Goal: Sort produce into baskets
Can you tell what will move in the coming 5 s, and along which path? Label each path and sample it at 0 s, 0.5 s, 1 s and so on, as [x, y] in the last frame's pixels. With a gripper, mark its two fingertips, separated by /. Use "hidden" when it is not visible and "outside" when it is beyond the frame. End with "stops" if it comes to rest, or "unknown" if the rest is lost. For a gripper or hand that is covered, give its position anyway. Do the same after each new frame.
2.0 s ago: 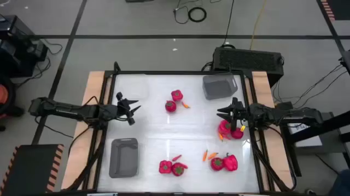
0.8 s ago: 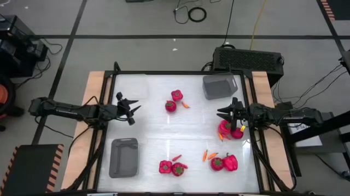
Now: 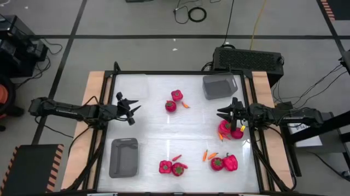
robot's left gripper: [139, 101]/[141, 106] [139, 101]/[141, 106] [139, 101]/[141, 106] [139, 101]/[141, 106] [139, 101]/[141, 106] [142, 100]/[144, 103] [146, 99]/[147, 104] [153, 104]/[155, 111] [162, 104]/[164, 117] stops
robot's right gripper: [216, 114]/[217, 111] [216, 114]/[217, 111] [216, 114]/[217, 111] [216, 114]/[217, 111] [216, 112]/[217, 109] [217, 109]/[217, 106] [209, 112]/[209, 109] [213, 114]/[215, 107] [221, 127]/[224, 113] [225, 134]/[228, 120] [224, 133]/[227, 120]

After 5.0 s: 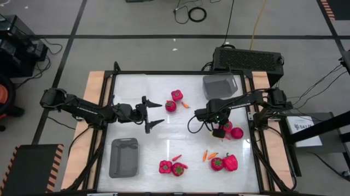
red bell pepper: [225, 127] [226, 126] [223, 104] [223, 94] [224, 90] [225, 86] stops
robot's right gripper: [224, 133]/[227, 120] [225, 133]/[228, 123] [220, 109]/[223, 98] [220, 90]/[225, 81] [221, 90]/[228, 82] [222, 90]/[228, 81] [213, 79]/[221, 71] [185, 89]/[188, 78] [177, 100]/[173, 88] [177, 101]/[174, 89] [179, 102]/[176, 91]

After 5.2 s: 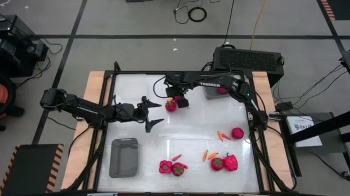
red bell pepper: [177, 95] [177, 95] [177, 95] [178, 94] [187, 91] [200, 79] [210, 74] [215, 76] [214, 75] [214, 75] [213, 79]
robot's right gripper: [177, 102]/[175, 91] [177, 100]/[175, 91] [177, 100]/[176, 91] [181, 101]/[180, 92] [187, 99]/[187, 90] [195, 91]/[197, 83] [208, 76]/[214, 69] [211, 82]/[216, 75] [209, 80]/[215, 73] stops

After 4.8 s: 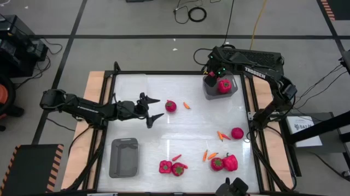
red bell pepper: [214, 75] [211, 87] [211, 87] hidden [211, 87] stops
red tomato with green stem: [178, 169] [178, 169] [178, 169] [178, 169] [178, 169] [178, 169] hidden [178, 169] [178, 169] hidden [191, 173]
robot's left gripper: [160, 101]/[164, 113] [160, 101]/[164, 113] [160, 102]/[164, 113] [160, 105]/[163, 117] [160, 98]/[164, 110] [160, 110]/[160, 124] [156, 130]/[152, 146] [153, 134]/[150, 150] stops
robot's right gripper: [209, 80]/[215, 74] [209, 81]/[216, 74] [208, 89]/[216, 82] [201, 115]/[207, 106] [182, 117]/[187, 107] [169, 161]/[169, 148] [164, 180]/[165, 165] [163, 176]/[165, 163] [163, 174]/[165, 161] [162, 173]/[164, 160] [165, 173]/[167, 162]

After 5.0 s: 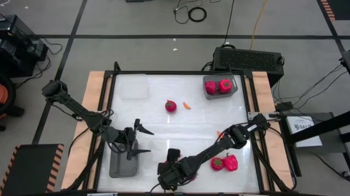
red bell pepper: [167, 167] [169, 159] [186, 129] [203, 99] [212, 81] stops
robot's left gripper: [154, 135]/[151, 150] [154, 134]/[151, 150] [154, 134]/[152, 150] [154, 134]/[151, 149] [154, 129]/[153, 145] [155, 126]/[155, 141] [155, 126]/[155, 141] [155, 126]/[155, 141] [155, 127]/[155, 142] stops
robot's right gripper: [165, 173]/[167, 162] [167, 163]/[168, 152] [186, 102]/[192, 92] [208, 77]/[216, 72] [208, 78]/[216, 75] [207, 77]/[218, 73] [198, 92]/[207, 87] [200, 145]/[207, 136] [214, 167]/[225, 160] [226, 164]/[238, 157] [227, 162]/[239, 157]

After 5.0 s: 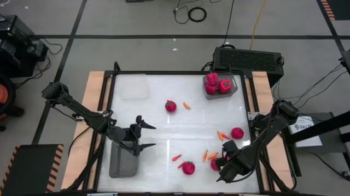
red bell pepper: [230, 162] [230, 162] hidden [226, 104] [224, 87] hidden hidden hidden hidden [226, 80] [226, 80]
robot's left gripper: [156, 129]/[156, 144] [156, 129]/[156, 144] [156, 129]/[156, 144] [158, 125]/[158, 140] [159, 120]/[160, 135] [158, 120]/[159, 134] [158, 120]/[159, 134] [158, 120]/[159, 134] [158, 120]/[159, 134] [159, 122]/[159, 136] [164, 128]/[162, 143]
robot's right gripper: [227, 162]/[239, 157] [224, 166]/[236, 162] [226, 163]/[237, 159] [221, 112]/[231, 110] [218, 89]/[229, 87] [217, 89]/[227, 87] [217, 88]/[227, 86] [215, 90]/[227, 85] [210, 84]/[222, 80] [191, 111]/[201, 103] [193, 150]/[201, 141]

